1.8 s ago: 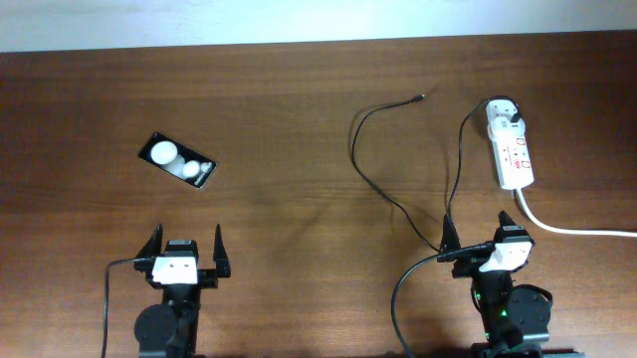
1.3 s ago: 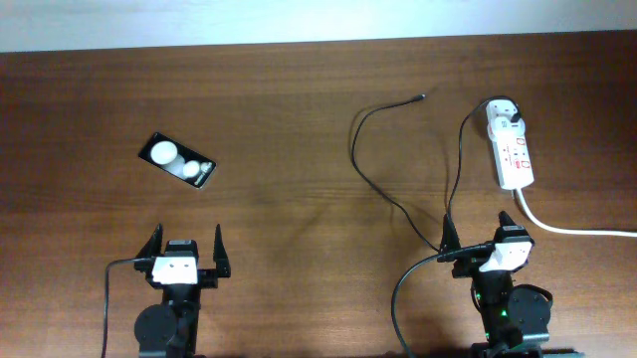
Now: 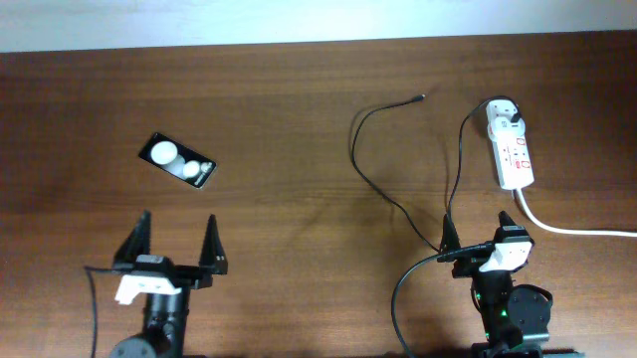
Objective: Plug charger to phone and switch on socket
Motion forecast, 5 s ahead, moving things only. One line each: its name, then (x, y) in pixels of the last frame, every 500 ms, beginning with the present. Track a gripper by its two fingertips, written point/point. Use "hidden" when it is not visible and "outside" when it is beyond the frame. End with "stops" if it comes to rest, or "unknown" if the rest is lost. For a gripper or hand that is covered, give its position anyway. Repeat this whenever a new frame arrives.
black smartphone: (177, 160) (177, 160) (177, 160) (177, 160) (177, 160) (177, 160) (177, 160) (177, 160) (180, 167) (181, 151) (239, 160)
robot's left gripper: (151, 211)/(211, 214) (147, 175)/(206, 172) (171, 197)/(220, 176) (160, 168)/(192, 130) (173, 179)/(199, 147) (169, 174)/(193, 141) (169, 180)/(192, 146) (172, 179)/(193, 152) (173, 182)/(193, 159) (167, 161)/(192, 135) (233, 177)/(254, 148)

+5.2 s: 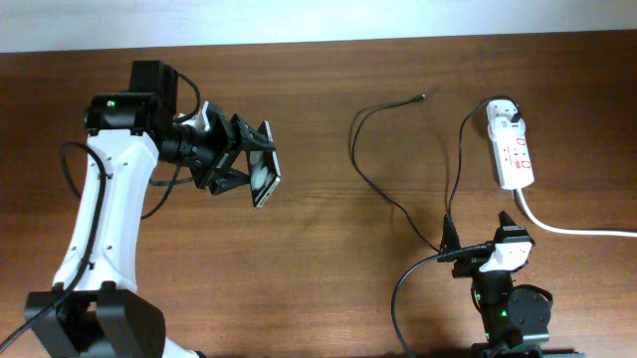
black smartphone: (263, 164) (265, 166) (265, 166) (262, 155) (258, 149) (267, 152) (293, 159) (320, 170) (320, 171) (320, 172) (324, 179)
robot's left gripper: (253, 176)/(272, 147) (257, 177)/(276, 148) (257, 178)/(276, 150) (251, 171)/(272, 144) (244, 159)/(266, 134) (252, 163)/(274, 137) (284, 169)/(311, 147) (306, 178)/(336, 161) (306, 178)/(336, 161) (304, 179)/(338, 159) (281, 175)/(322, 148)
robot's right gripper: (448, 216)/(500, 214) (448, 216)/(500, 214) (448, 216)/(500, 214) (433, 221)/(479, 213) (393, 268)/(399, 256) (376, 212)/(406, 204) (291, 197)/(323, 197) (313, 177)/(329, 185) (320, 181)/(327, 187) (317, 185)/(321, 188) (319, 189)/(321, 191)

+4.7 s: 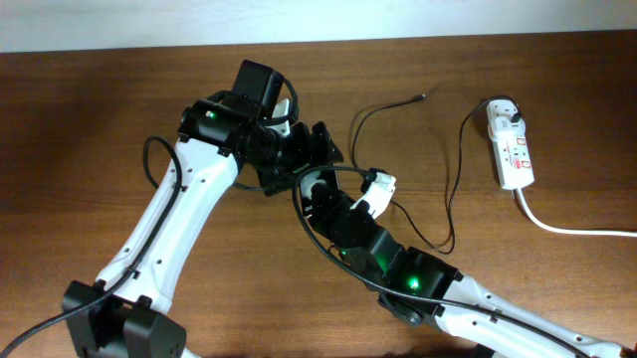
black smartphone: (320, 175) (329, 182) (324, 190) (299, 199) (271, 213) (268, 215) (263, 214) (253, 213) (238, 243) stops
robot's left gripper: (301, 180)/(341, 157) (159, 193)/(191, 150) (159, 239)/(180, 194) (254, 228)/(260, 195) (255, 224)/(259, 191) (264, 228)/(265, 195) (266, 216)/(266, 205) (250, 207)/(250, 206) (232, 244)/(232, 243) stops
robot's right gripper: (316, 187)/(319, 188) (329, 194)/(331, 195) (343, 207)/(344, 208) (306, 216)/(307, 216) (277, 226)/(278, 226) (275, 225)/(276, 225) (274, 225)/(274, 226) (294, 236)/(301, 251) (359, 199)/(391, 212) (388, 99)/(418, 115) (377, 104)/(393, 119)

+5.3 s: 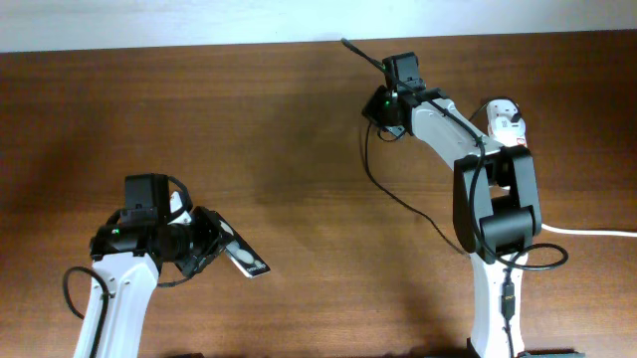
black smartphone: (236, 245) (236, 245) (236, 245) (236, 245) (236, 245) (247, 214) (262, 171) (264, 169) (264, 168) (266, 168) (270, 169)
black charger cable: (434, 177) (474, 209) (474, 209) (474, 209) (475, 211) (465, 220) (444, 231) (416, 231) (408, 229) stops
robot's left gripper: (230, 240)/(231, 240) (230, 240)/(231, 240) (230, 240)/(231, 240) (230, 240)/(231, 240) (230, 240)/(231, 240) (250, 210)/(250, 209) (261, 157)/(262, 156) (265, 161)/(265, 160) (265, 161)/(265, 161) (265, 161)/(265, 160) (272, 162)/(272, 161)
robot's right gripper: (375, 114)/(375, 114) (392, 205)/(395, 205) (388, 185)/(406, 187) (400, 177)/(412, 178) (405, 178)/(405, 178) (390, 166)/(390, 166) (357, 242)/(358, 242) (309, 251)/(309, 250) (302, 245)/(303, 245) stops

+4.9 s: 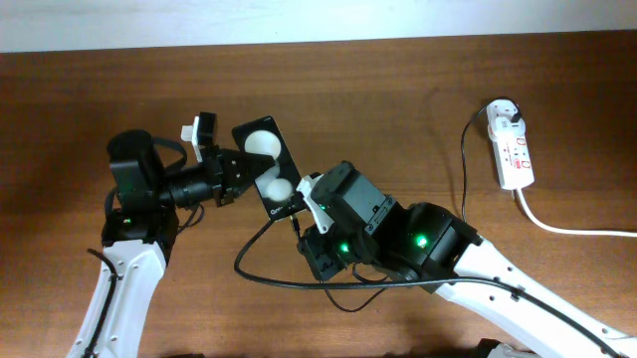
black smartphone: (270, 168) (269, 172) (270, 175) (279, 176) (291, 179) (303, 184) (316, 188) stops
black charger cable: (408, 230) (405, 231) (404, 232) (409, 237) (413, 240) (417, 241) stops
robot's left gripper: (272, 161)/(272, 161) (272, 165)/(272, 165) (274, 171)/(274, 171) (278, 172)/(278, 172) (329, 177)/(330, 177) (323, 182)/(323, 182) (312, 184)/(320, 182) (300, 182)/(330, 173) (264, 179)/(299, 167) (193, 196)/(245, 188) (159, 304)/(219, 299)
robot's right gripper: (301, 248)/(302, 247) (297, 249)/(297, 249) (291, 247)/(294, 246) (326, 260)/(359, 232) (371, 293)/(417, 255) (371, 294)/(418, 255) (371, 294)/(418, 255) (371, 294)/(418, 255) (371, 294)/(418, 255) (371, 293)/(417, 255) (365, 287)/(411, 249)

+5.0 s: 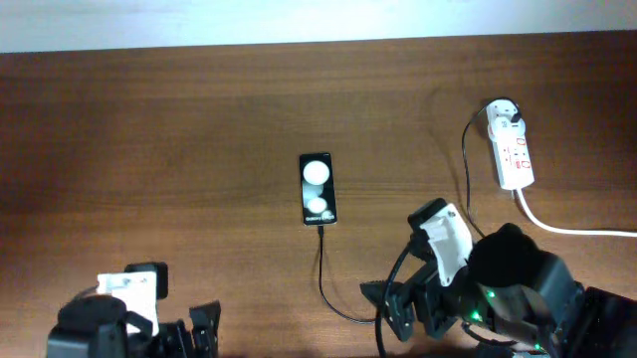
robot's left gripper: (159, 304)/(219, 299) (147, 355)/(208, 356) outside outside stops
robot's right gripper: (365, 287)/(411, 249) (340, 264)/(386, 225) (319, 251)/(365, 213) (346, 244)/(353, 239) (464, 178)/(464, 178) (547, 151)/(547, 151) (533, 141)/(534, 141) (535, 133)/(540, 138) (533, 140)/(535, 141) (545, 151)/(546, 151) (530, 138)/(530, 138)

